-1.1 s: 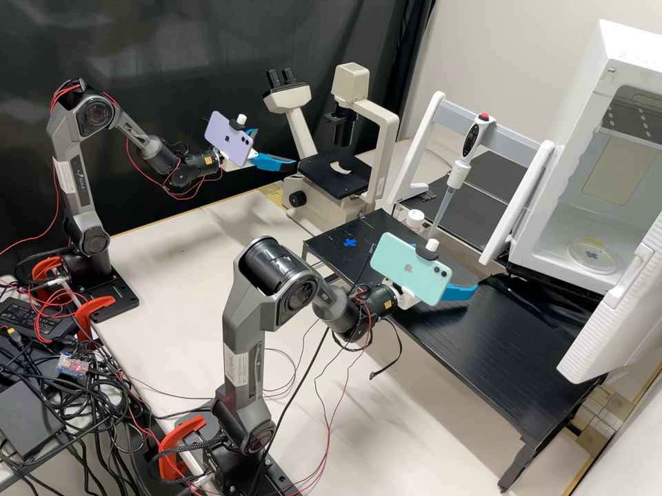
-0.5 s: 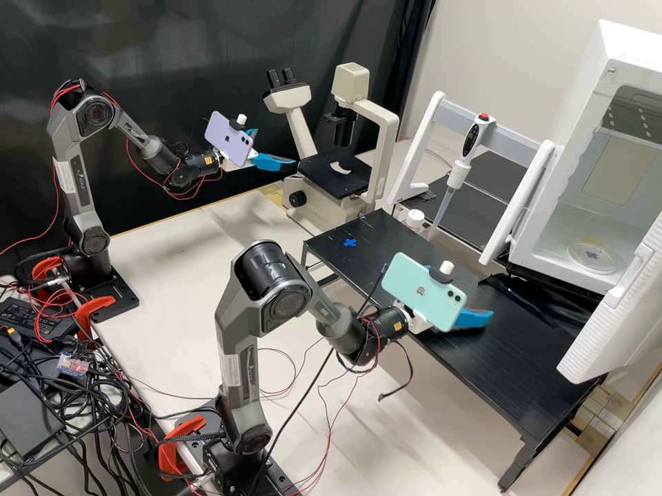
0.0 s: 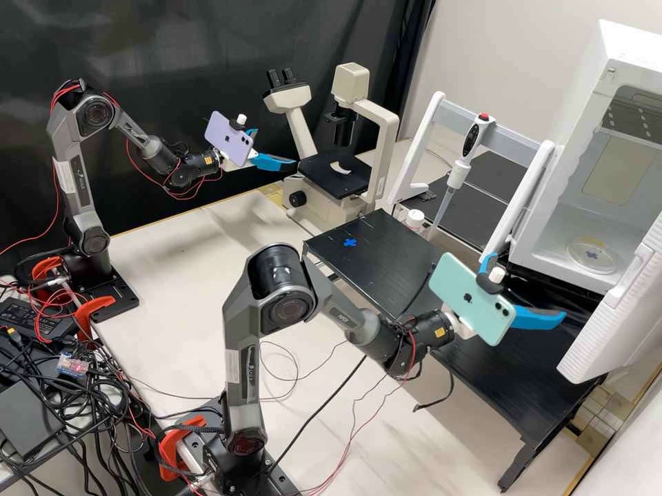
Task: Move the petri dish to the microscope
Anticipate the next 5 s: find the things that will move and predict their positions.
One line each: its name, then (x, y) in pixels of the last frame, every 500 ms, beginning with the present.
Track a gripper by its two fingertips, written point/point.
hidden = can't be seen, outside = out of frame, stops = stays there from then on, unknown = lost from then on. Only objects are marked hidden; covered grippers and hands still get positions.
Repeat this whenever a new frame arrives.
clear petri dish: (593, 255) (593, 255) (593, 255) (593, 255) (593, 255) (593, 255) (593, 255) (593, 258) (589, 265) (560, 266) (463, 232)
robot's right gripper: (557, 320)/(500, 265) (598, 303)/(542, 252) (630, 275)/(571, 229) (634, 268)/(573, 230) (626, 273)/(566, 232) (618, 265)/(578, 240) (619, 268)/(579, 243) (619, 275)/(578, 249) (613, 276)/(571, 250) (604, 290)/(561, 258) (496, 249)/(453, 224)

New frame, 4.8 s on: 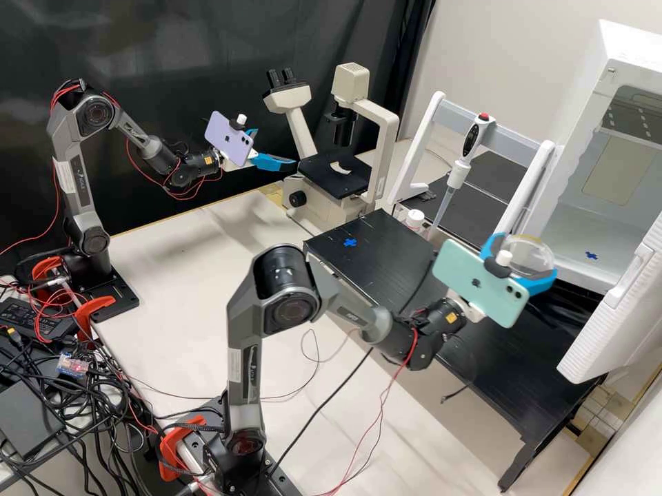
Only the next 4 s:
clear petri dish: (525, 256) (370, 195) (353, 182) (336, 169) (323, 157) (325, 155) stops
robot's right gripper: (557, 275)/(514, 244) (402, 201)/(359, 191) (334, 174)/(294, 174) (336, 169)/(298, 167) (346, 159)/(310, 158) (346, 159)/(311, 158) (359, 159)/(306, 157) (361, 162)/(308, 160) (352, 172)/(296, 169)

